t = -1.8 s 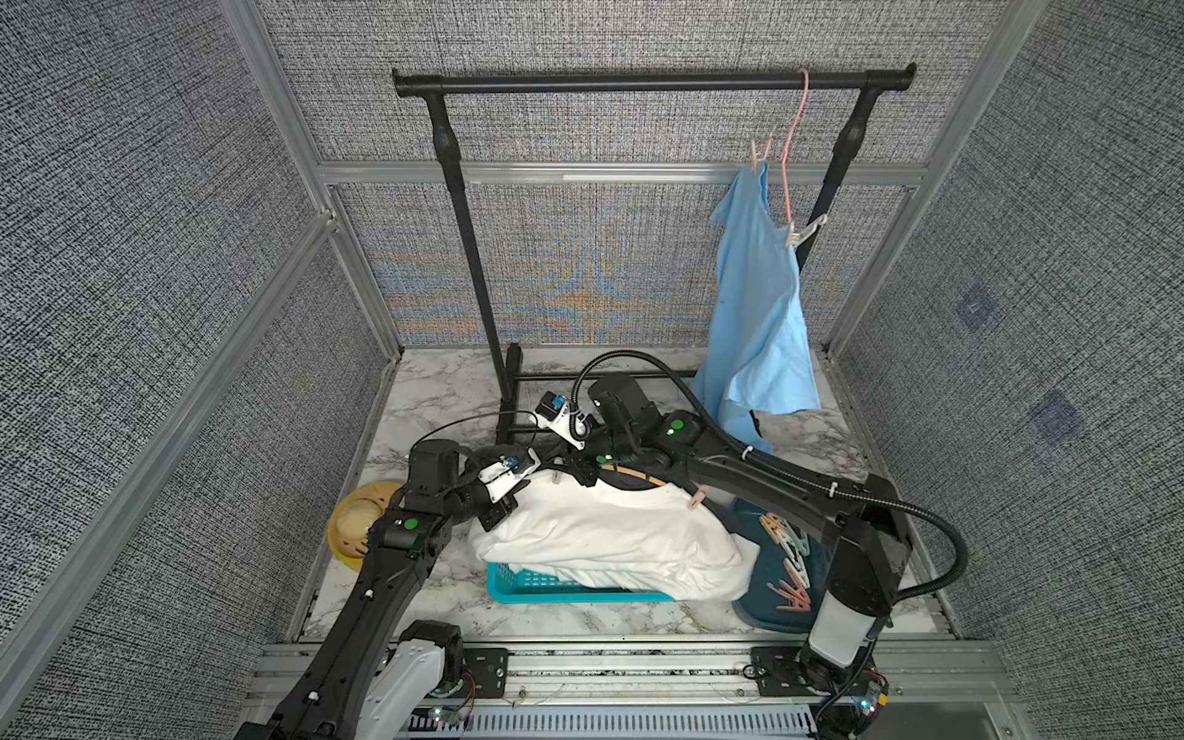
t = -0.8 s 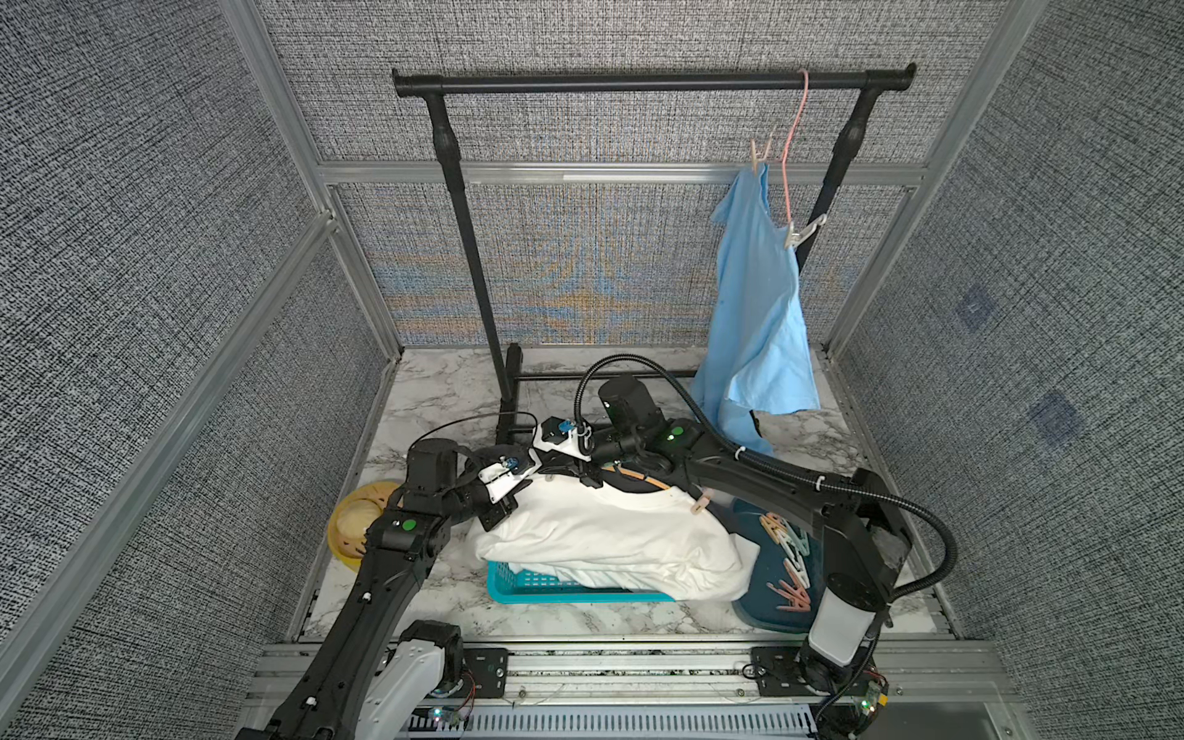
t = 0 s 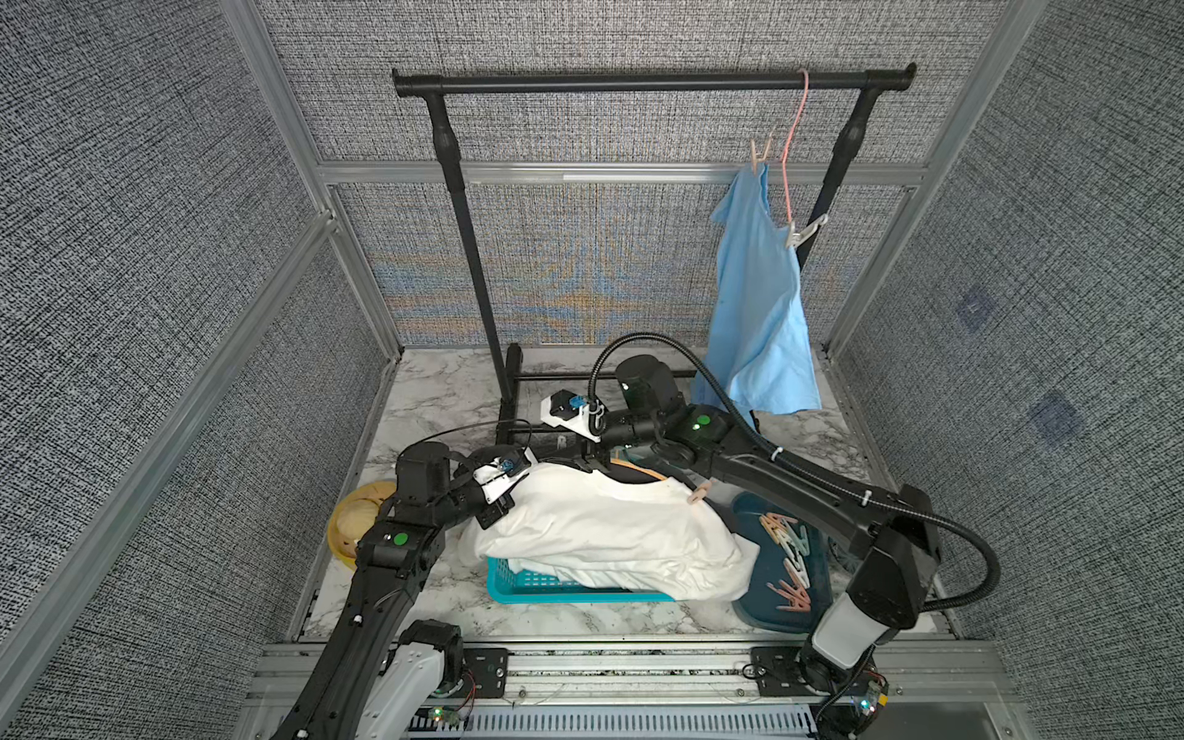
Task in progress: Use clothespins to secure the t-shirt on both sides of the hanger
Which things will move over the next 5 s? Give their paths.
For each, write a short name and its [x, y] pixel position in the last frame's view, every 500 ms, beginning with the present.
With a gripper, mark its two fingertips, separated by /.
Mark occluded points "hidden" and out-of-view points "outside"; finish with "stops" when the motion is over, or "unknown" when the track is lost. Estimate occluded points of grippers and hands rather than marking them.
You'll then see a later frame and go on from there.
grey clothespin: [561, 448] [562, 482] [562, 497] [562, 498] [562, 498] [561, 499] [568, 488] [574, 482] hidden hidden hidden
robot's left gripper: [524, 470]/[526, 473] [524, 467]/[526, 470] [522, 473]/[524, 476] [521, 473]/[523, 476] [522, 474]/[524, 476] [522, 474]/[524, 476] [511, 460]/[528, 485] [532, 463]/[546, 496] [540, 463]/[552, 497] [545, 460]/[558, 492] [553, 473]/[561, 496]
robot's right gripper: [541, 457]/[541, 428] [549, 450]/[552, 432] [586, 504]/[590, 487] [584, 513]/[589, 502] [582, 517]/[586, 508] [584, 512]/[584, 512] [586, 500]/[586, 500] [588, 484]/[588, 484] [590, 482]/[590, 482] [596, 479]/[596, 479] [581, 471]/[581, 471]

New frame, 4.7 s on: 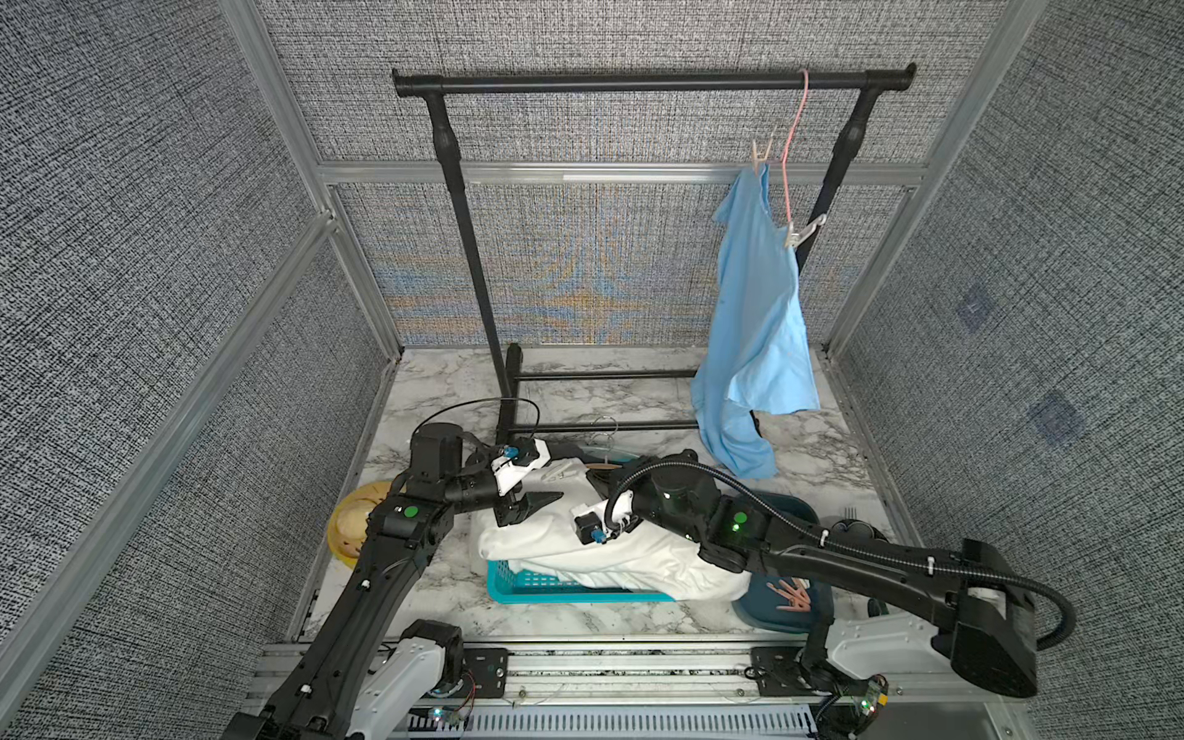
grey clothespin: hidden hidden hidden hidden hidden hidden hidden hidden [577, 405] [561, 404] [549, 403]
robot's left gripper: [551, 463]/[561, 493] [554, 479]/[560, 498] [555, 481]/[560, 497] [537, 471]/[547, 492] [520, 457]/[535, 475] [510, 449]/[526, 467] [509, 449]/[526, 467] [496, 434]/[518, 454] [523, 439]/[544, 464] [558, 428]/[577, 450] [560, 421]/[575, 436]
robot's right gripper: [588, 474]/[588, 474] [581, 466]/[581, 466] [583, 463]/[583, 463] [600, 500]/[599, 478] [594, 517]/[586, 495] [596, 511]/[589, 494] [591, 503]/[589, 499] [587, 477]/[587, 476] [576, 419]/[576, 419] [552, 410]/[553, 410] [544, 409]/[545, 408]

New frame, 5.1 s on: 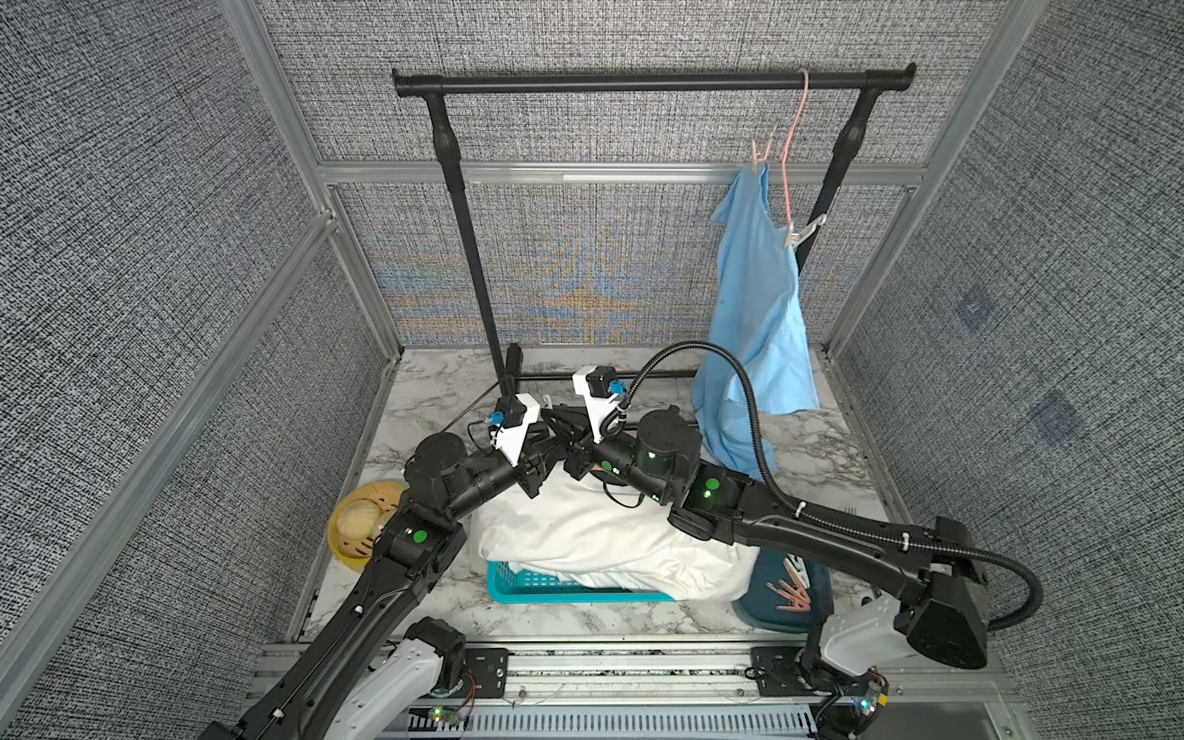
grey clothespin: [548, 403] [554, 410] [559, 416] [566, 415] [582, 421] [598, 426] [600, 432] [602, 436] [607, 434] [606, 441] [605, 447]
robot's left gripper: [562, 422]/[573, 434] [557, 427]/[562, 432] [558, 428]/[563, 434] [558, 428]/[563, 434] [531, 427]/[557, 454] [509, 455]/[522, 475] [513, 465]/[522, 485] [515, 469]/[522, 486] [516, 460]/[525, 483] [513, 475]/[519, 494] [521, 482]/[523, 490]
robot's right gripper: [543, 411]/[543, 410] [547, 413]/[572, 391] [543, 429]/[575, 408] [546, 416]/[556, 411] [584, 399]/[586, 397] [599, 405]/[601, 402] [596, 417]/[597, 414] [599, 420]/[600, 417] [602, 419]/[604, 416] [602, 428]/[603, 425] [601, 435]/[601, 431]

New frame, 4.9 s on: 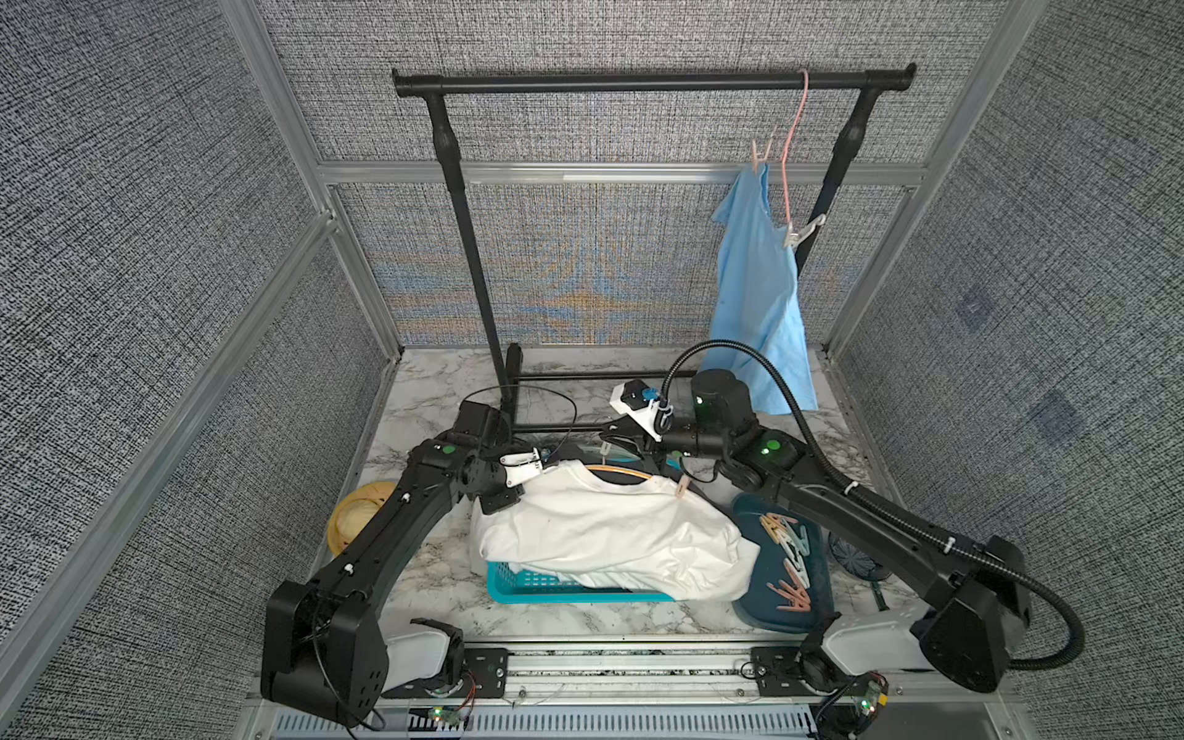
grey clothespin: [605, 446] [605, 450] [603, 451] [593, 454] [572, 461] [560, 460] [560, 464] [564, 467] stops
pink clothespin: [683, 485] [683, 485] [686, 498] [690, 511] [692, 501] [695, 498] [692, 498] hidden hidden hidden hidden
robot's left gripper: [518, 481]/[522, 493] [522, 483]/[524, 492] [525, 480]/[526, 483] [525, 480]/[526, 483] [527, 472]/[528, 474] stops
robot's right gripper: [601, 433]/[601, 430] [601, 439]/[601, 435] [600, 440]/[601, 437] [592, 448]/[593, 444] [566, 458]/[566, 455] [558, 458]/[557, 455] [555, 460]/[555, 457] [567, 461]/[566, 432] [576, 476]/[574, 447] [584, 499]/[572, 474] [577, 481]/[561, 460]

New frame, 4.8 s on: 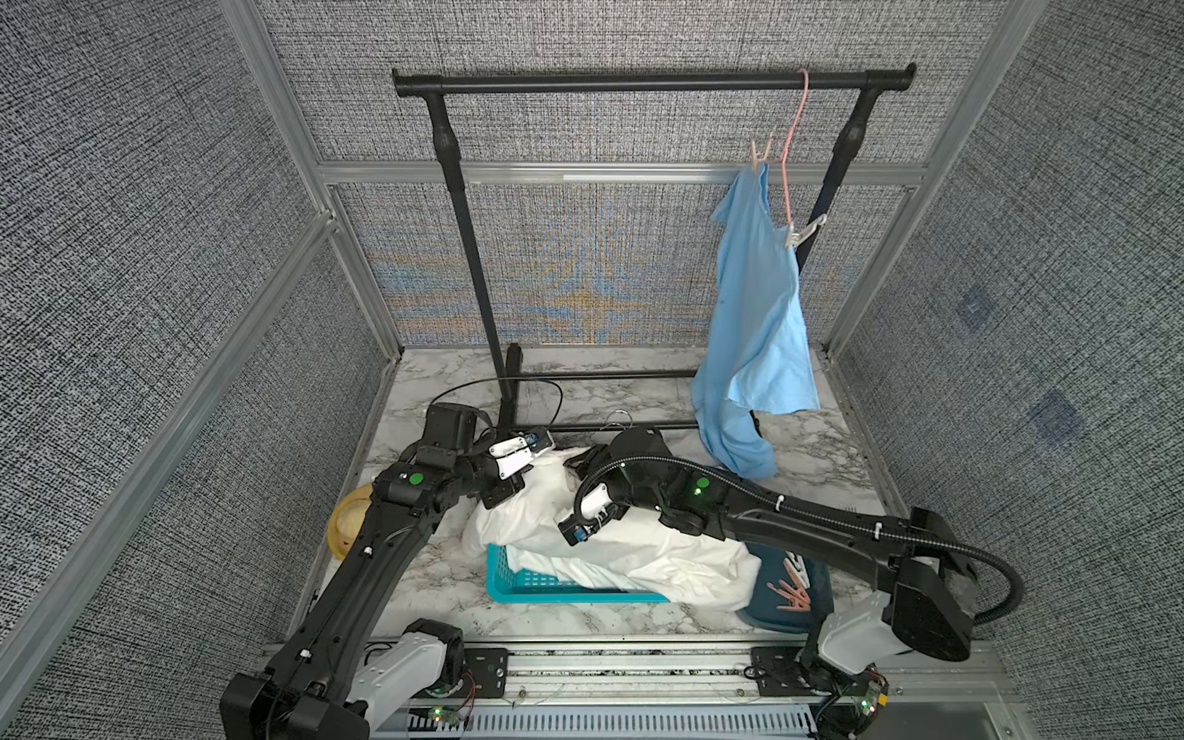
wooden hanger: [616, 466] [618, 465] [619, 464] [620, 464] [620, 466] [622, 467] [623, 468] [622, 462] [622, 445] [628, 444] [631, 438]
grey clothespin: [570, 474] [568, 472] [569, 472] [570, 472] [571, 469] [572, 465] [572, 460] [572, 446] stops
pink clothespin: hidden hidden hidden hidden hidden hidden [707, 496] [710, 490] [719, 472] [727, 474] [734, 474]
robot's left gripper: [529, 463]/[530, 466] [531, 464]/[533, 467] [532, 465]/[533, 467] [532, 466]/[533, 469] [532, 467]/[533, 470] [533, 468]/[534, 471] [534, 466]/[535, 469] [531, 462]/[532, 464] [517, 442]/[519, 445] stops
robot's right gripper: [581, 486]/[565, 464] [569, 475]/[554, 455] [567, 480]/[556, 462] [564, 478]/[561, 472] [565, 466]/[564, 462] [564, 468]/[562, 464] [571, 467]/[567, 455] [574, 474]/[563, 430] [675, 476]/[698, 407] [743, 547]/[770, 497] [717, 516]/[737, 496]

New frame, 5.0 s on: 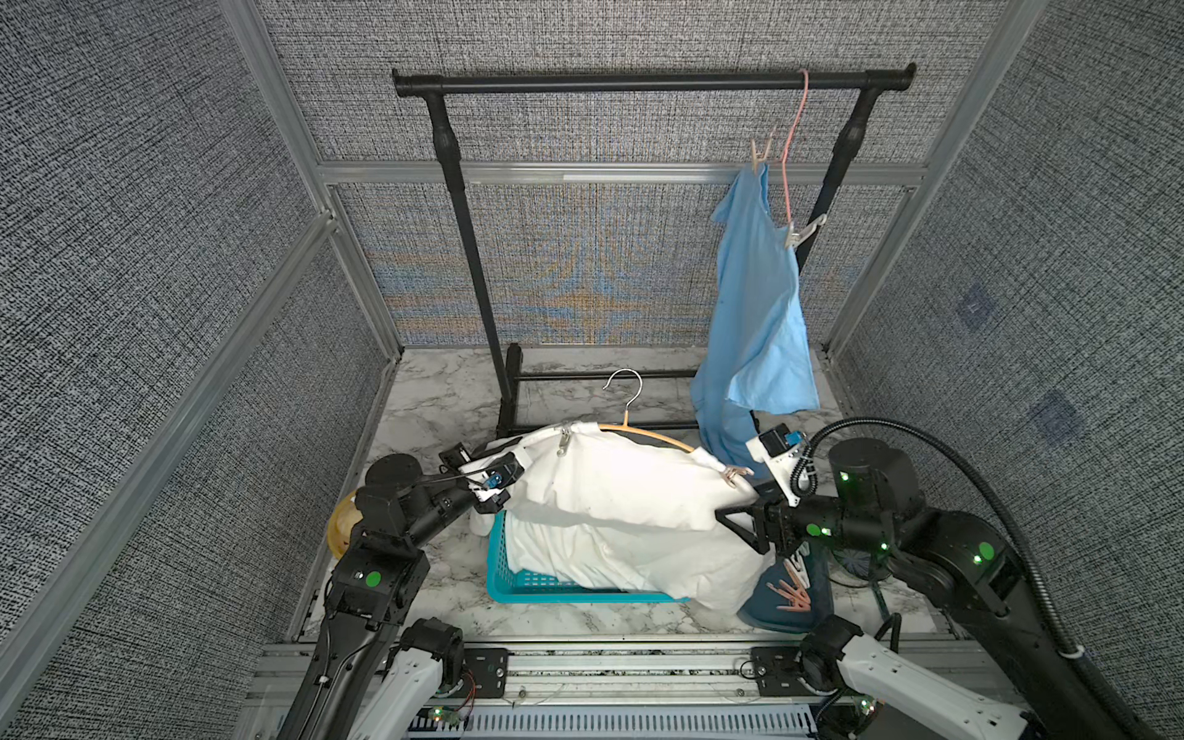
white t-shirt: [629, 516] [633, 498] [640, 455] [645, 394] [666, 313] [723, 280] [740, 299] [686, 304] [703, 304] [702, 311] [698, 317]
wooden hanger: [631, 438] [640, 413] [651, 348] [669, 259] [720, 148] [786, 106] [781, 136] [711, 155] [719, 147] [720, 153] [721, 165]
grey clothespin: [564, 442] [557, 411] [553, 341] [556, 245] [599, 112] [680, 58] [694, 100] [648, 124] [667, 122] [673, 129] [672, 140]
pink clothespin: [734, 474] [760, 470] [788, 409] [831, 340] [881, 264] [889, 224] [836, 226] [745, 217] [732, 202] [722, 202] [727, 210]
robot's left gripper: [521, 439]/[523, 442] [510, 409]/[513, 413] [499, 329]/[502, 333] [468, 291]/[518, 337] [445, 357]/[506, 398] [534, 392]/[562, 426] [618, 384]/[643, 418] [629, 389]/[655, 420] [609, 387]/[638, 416] [582, 391]/[614, 422] [552, 394]/[590, 427]
robot's right gripper: [717, 516]/[737, 496] [738, 505]/[738, 502] [763, 448]/[763, 443] [775, 394]/[776, 389] [829, 306]/[830, 301] [847, 261]/[853, 257] [811, 269]/[817, 266] [744, 257]/[749, 255] [736, 244]/[742, 243] [732, 240]/[738, 239] [726, 265]/[772, 255]

